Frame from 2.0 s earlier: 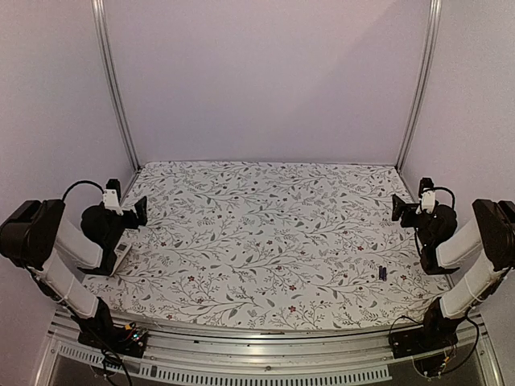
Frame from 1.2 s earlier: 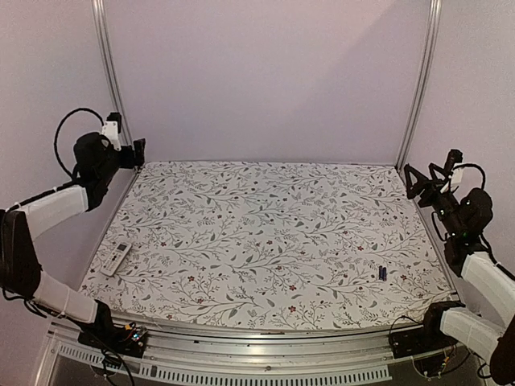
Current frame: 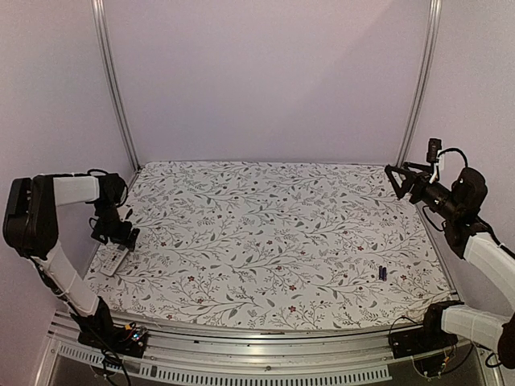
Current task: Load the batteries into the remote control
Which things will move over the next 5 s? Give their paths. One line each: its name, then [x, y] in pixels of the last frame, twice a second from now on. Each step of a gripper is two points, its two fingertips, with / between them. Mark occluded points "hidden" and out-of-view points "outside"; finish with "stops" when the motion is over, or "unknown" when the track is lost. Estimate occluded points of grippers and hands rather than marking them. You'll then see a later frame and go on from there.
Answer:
white and grey remote control: [116, 258] [116, 258] [119, 262] [135, 231] [185, 149] [225, 148] [236, 155] [246, 161] [262, 169] [253, 196] [252, 202]
grey battery cover: hidden hidden hidden hidden hidden [237, 160] [241, 163] [251, 167] [268, 174] [260, 200] [259, 205]
robot's left gripper: [107, 243]/[133, 250] [113, 249]/[137, 251] [122, 250]/[132, 251] [128, 218]/[139, 218] [176, 108]/[184, 113] [231, 119]/[231, 137] [242, 128]/[240, 148] [224, 122]/[225, 165] [217, 143]/[228, 171] [230, 160]/[242, 179] [236, 168]/[239, 219]
robot's right gripper: [387, 169]/[404, 164] [387, 169]/[404, 164] [390, 166]/[407, 160] [390, 165]/[407, 159] [325, 147]/[332, 126] [236, 180]/[237, 146] [229, 185]/[229, 161] [239, 188]/[241, 168] [264, 189]/[271, 168] [258, 208]/[260, 184] [255, 222]/[256, 199]

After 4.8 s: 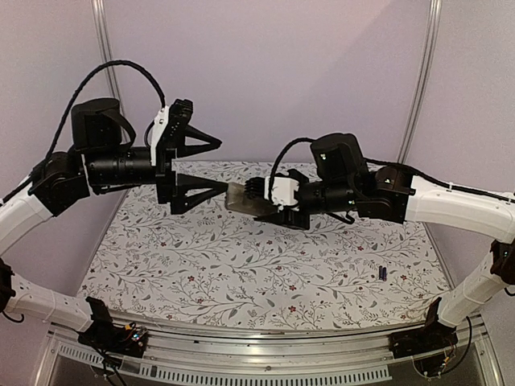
white and grey remote control: [253, 201] [251, 204] [252, 205] [255, 203] [251, 179] [254, 168] [261, 178] [269, 187] [268, 190] [262, 221] [265, 255]
grey battery cover: [259, 204] [258, 206] [259, 207] [263, 205] [262, 177] [267, 164] [275, 174] [283, 185] [282, 187] [273, 218] [273, 252]
robot's left gripper: [221, 145]/[228, 187] [239, 183]/[242, 232] [240, 190]/[244, 214] [242, 189]/[246, 214] [227, 168]/[237, 192] [228, 153]/[242, 176] [241, 167]/[249, 194] [247, 177]/[254, 203] [245, 177]/[252, 203] [212, 177]/[229, 224] [199, 219]/[218, 252]
robot's right gripper: [256, 219]/[257, 195] [254, 222]/[254, 198] [254, 223]/[254, 199] [256, 224]/[256, 198] [281, 189]/[291, 144] [299, 133]/[305, 109] [310, 188]/[302, 135] [290, 209]/[283, 173] [287, 203]/[283, 178] [274, 220]/[273, 200] [274, 263]/[277, 251]

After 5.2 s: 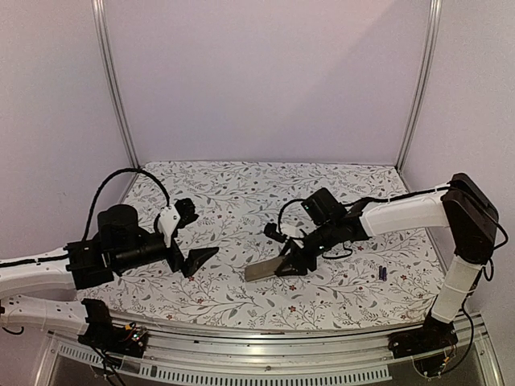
white and grey remote control: [269, 269] [268, 275] [270, 277] [270, 277] [270, 277] [270, 277] [271, 277] stops
robot's left gripper: [197, 217]/[218, 249] [197, 217]/[217, 248] [200, 218]/[219, 250] [207, 235]/[223, 266] [213, 247]/[225, 276] [243, 258]/[251, 289] [255, 270]/[258, 295] [259, 278]/[266, 300] [250, 281]/[261, 301] [252, 283]/[261, 301] [255, 284]/[263, 301]
robot's right gripper: [277, 273]/[279, 260] [278, 281]/[279, 266] [278, 279]/[282, 258] [286, 241]/[302, 234] [300, 268]/[314, 271] [301, 264]/[317, 268] [300, 263]/[317, 267] [299, 254]/[311, 255] [282, 252]/[291, 251] [281, 264]/[288, 262] [283, 268]/[289, 266]

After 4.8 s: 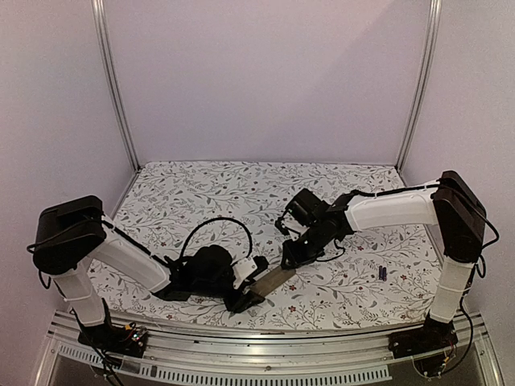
white and grey remote control: [272, 281] [272, 281] [272, 281] [272, 281] [271, 281] [269, 282] [268, 283] [268, 282] [268, 283] [266, 284] [262, 288]
grey battery cover: [278, 275] [278, 275] [278, 275] [278, 275] [278, 275] [275, 276] [273, 276] [273, 276] [273, 277] [271, 277] [268, 281]
robot's left gripper: [254, 284]/[263, 301] [255, 284]/[263, 300] [255, 284]/[263, 300] [255, 284]/[263, 300] [255, 285]/[263, 300] [255, 283]/[264, 302] [250, 282]/[261, 305] [257, 273]/[268, 296] [257, 274]/[268, 296] [257, 277]/[268, 298] [260, 272]/[271, 292]
robot's right gripper: [283, 267]/[289, 265] [281, 266]/[286, 265] [281, 267]/[286, 265] [282, 269]/[286, 268] [284, 266]/[284, 266] [281, 265]/[281, 265] [278, 264]/[278, 264] [279, 259]/[281, 258] [276, 267]/[284, 265] [272, 270]/[279, 269] [268, 271]/[273, 271]

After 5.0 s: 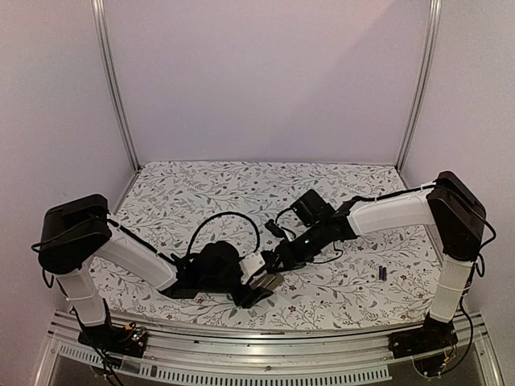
grey battery cover: [268, 281] [267, 281] [266, 280] [260, 273] [233, 237] hidden hidden hidden hidden hidden hidden
robot's left gripper: [260, 272]/[271, 292] [264, 273]/[271, 287] [266, 275]/[269, 280] [266, 273]/[269, 279] [231, 236]/[236, 240] [218, 243]/[230, 249] [212, 232]/[234, 243] [222, 225]/[245, 240] stops
robot's right gripper: [268, 271]/[273, 271] [267, 271]/[272, 271] [267, 270]/[271, 270] [272, 261]/[278, 261] [285, 249]/[292, 249] [308, 237]/[319, 237] [338, 226]/[353, 228] [379, 251]/[386, 252] [384, 266]/[391, 268] stops

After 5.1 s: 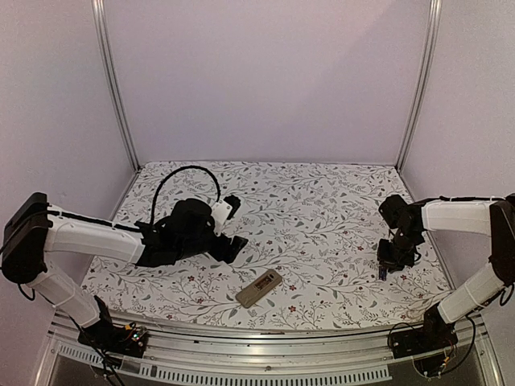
purple battery: [385, 273] [384, 266] [372, 248] [318, 196] [285, 209] [270, 220] [271, 235] [277, 244] [279, 247] [281, 253] [283, 264]
robot's left gripper: [223, 224]/[246, 242] [223, 224]/[246, 242] [228, 228]/[250, 248] [230, 207]/[249, 228] [255, 211]/[271, 240] [236, 234]/[255, 265] [241, 239]/[259, 271] [237, 265]/[254, 296] [240, 283]/[254, 311] [245, 289]/[252, 309] [247, 295]/[247, 317]
robot's right gripper: [385, 268]/[389, 269] [384, 271]/[386, 271] [380, 241]/[382, 242] [306, 184]/[307, 184] [253, 201]/[254, 200] [267, 219]/[267, 216] [267, 238]/[268, 235] [275, 240]/[276, 237] [276, 247]/[277, 245] [279, 251]/[279, 249] [279, 264]/[279, 262]

